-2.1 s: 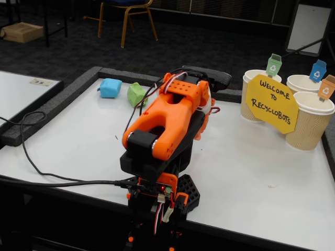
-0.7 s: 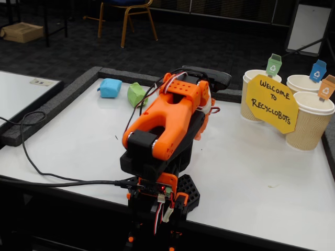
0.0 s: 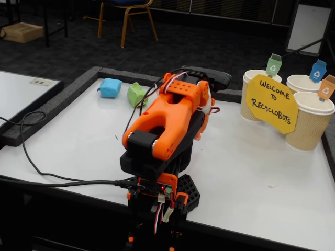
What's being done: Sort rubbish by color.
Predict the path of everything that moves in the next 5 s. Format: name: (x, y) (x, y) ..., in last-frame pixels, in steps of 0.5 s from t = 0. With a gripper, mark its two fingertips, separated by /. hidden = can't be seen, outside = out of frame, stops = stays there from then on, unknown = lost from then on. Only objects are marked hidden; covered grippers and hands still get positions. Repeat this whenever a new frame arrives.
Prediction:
gripper: (199, 138)/(199, 138) (199, 138)/(199, 138) (199, 139)/(199, 138) (199, 135)/(199, 135) (198, 126)/(198, 124) (199, 88)/(202, 79) (188, 60)/(189, 50) (169, 60)/(169, 51) (164, 60)/(164, 51) (174, 58)/(175, 49) (171, 89)/(171, 83)

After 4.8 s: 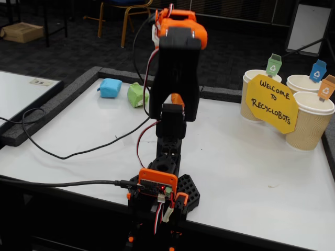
orange crumpled paper: (180, 98) (180, 98) (180, 98) (180, 98) (180, 98) (180, 98) (179, 98) (177, 96) (183, 75) (189, 55) (215, 57)
gripper: (172, 84)/(172, 77) (170, 83)/(172, 77) (170, 91)/(175, 87) (169, 93)/(179, 87) (181, 98)/(192, 92) (180, 107)/(190, 101) (181, 106)/(183, 105) (177, 108)/(179, 106) (177, 65)/(178, 63) (195, 66)/(196, 63) (227, 61)/(228, 57)

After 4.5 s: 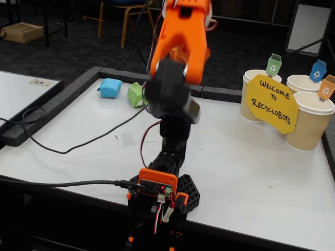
orange crumpled paper: (187, 54) (214, 57) (240, 59) (254, 63) (282, 61) (312, 70) (317, 88) (315, 97) stops
gripper: (192, 66)/(193, 62) (225, 61)/(227, 57) (245, 67)/(246, 62) (252, 72)/(254, 68) (281, 74)/(284, 69) (310, 80)/(312, 77) (311, 97)/(314, 94) (313, 96)/(319, 88) (312, 97)/(319, 88) (310, 79)/(315, 73) (275, 62)/(275, 62)

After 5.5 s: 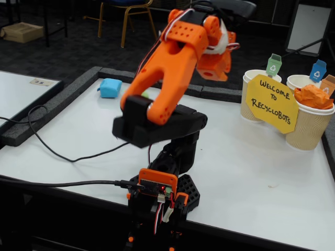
gripper: (226, 80)/(226, 80) (198, 81)/(198, 81) (167, 80)/(167, 80) (167, 85)/(166, 85) (165, 84)/(165, 83) (153, 79)/(153, 77) (144, 79)/(143, 78) (136, 77)/(135, 76) (131, 78)/(129, 74) (127, 73)/(127, 69) (126, 68)/(127, 63)

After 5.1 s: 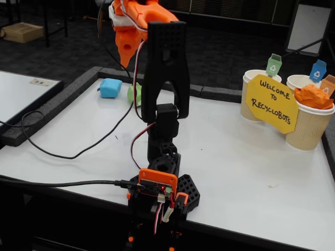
green crumpled paper: (138, 95) (138, 95) (138, 95) (137, 95) (135, 96) (139, 88) (152, 66) (165, 45) (185, 39) (206, 36) (221, 49)
gripper: (125, 69)/(126, 62) (135, 85)/(141, 78) (133, 90)/(141, 84) (129, 99)/(137, 93) (132, 104)/(139, 99) (130, 100)/(132, 99) (135, 101)/(136, 100) (168, 55)/(169, 53) (197, 39)/(198, 36) (205, 41)/(205, 38) (210, 60)/(210, 57)

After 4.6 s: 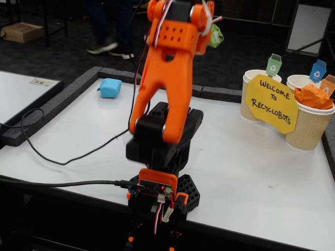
green crumpled paper: (210, 36) (224, 52) (235, 65) (235, 64) (236, 63) (244, 64) (253, 64) (263, 64) (271, 57) (271, 60) hidden
gripper: (205, 44)/(206, 41) (214, 63)/(215, 60) (234, 74)/(235, 70) (233, 77)/(234, 73) (229, 76)/(230, 73) (247, 53)/(248, 50) (261, 56)/(262, 53) (263, 71)/(264, 69) (271, 62)/(272, 60) (270, 67)/(272, 60) (271, 65)/(273, 58)

